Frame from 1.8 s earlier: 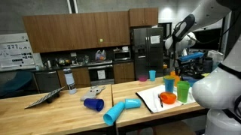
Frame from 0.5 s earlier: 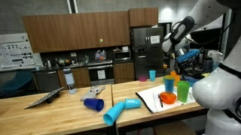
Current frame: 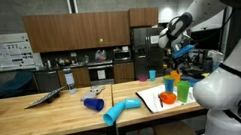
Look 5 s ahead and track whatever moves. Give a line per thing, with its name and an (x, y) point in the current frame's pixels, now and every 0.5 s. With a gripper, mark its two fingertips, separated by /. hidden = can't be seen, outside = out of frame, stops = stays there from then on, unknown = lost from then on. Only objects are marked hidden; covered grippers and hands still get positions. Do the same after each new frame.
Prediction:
gripper: (189, 69)/(179, 74) (183, 66)/(174, 72) (177, 67)/(170, 73) (173, 67)/(166, 73) (172, 68)/(166, 74) (169, 70)/(162, 76) (159, 73)/(151, 77) (156, 76)/(147, 79) (156, 78)/(147, 80) (159, 83)/(150, 86) (151, 84)/(141, 86)

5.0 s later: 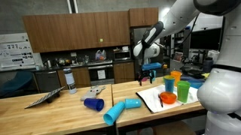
gripper: (151, 84)/(141, 86) (143, 84)/(134, 87) (142, 83)/(133, 87) (142, 83)/(133, 87) (145, 87)/(136, 92) (145, 91)/(136, 95) (138, 87)/(130, 92) (133, 88)/(125, 94) stops

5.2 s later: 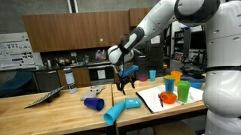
gripper: (134, 89)/(125, 94) (134, 89)/(125, 94) (134, 89)/(125, 94) (134, 89)/(125, 94) (137, 88)/(128, 94) (135, 89)/(125, 95) (131, 89)/(122, 95) (131, 89)/(122, 97) (132, 92)/(123, 100) (134, 93)/(126, 101) (135, 93)/(127, 102)

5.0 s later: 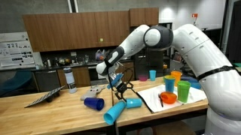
small light blue plastic cup: (134, 103) (134, 103) (137, 104) (133, 99) (129, 95) (125, 93) (130, 97) (136, 97) (137, 97) (136, 95) (136, 94)
gripper: (135, 93)/(127, 102) (137, 94)/(129, 103) (138, 98)/(134, 103) (136, 98)/(135, 100) (132, 91)/(131, 92) (129, 91)/(128, 91) (135, 95)/(134, 95) (140, 95)/(139, 95) (142, 96)/(141, 96) (142, 94)/(141, 94) (141, 93)/(140, 92)

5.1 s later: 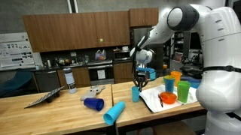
gripper: (140, 92)/(139, 92) (140, 92)/(139, 92) (141, 92)/(139, 92) (142, 92)/(138, 92) (145, 89)/(136, 89) (144, 78)/(133, 82) (141, 77)/(131, 82) (141, 79)/(131, 85) (137, 86)/(129, 95) (133, 83)/(126, 93) (132, 84)/(125, 93)

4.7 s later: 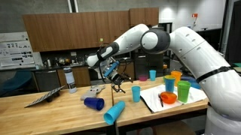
gripper: (133, 83)/(126, 92) (129, 84)/(122, 94) (120, 90)/(111, 99) (119, 91)/(111, 99) (119, 91)/(111, 99) (124, 85)/(117, 94) (123, 77)/(117, 87) (122, 76)/(116, 87) (117, 83)/(112, 94) (112, 86)/(106, 98) (110, 89)/(105, 101)

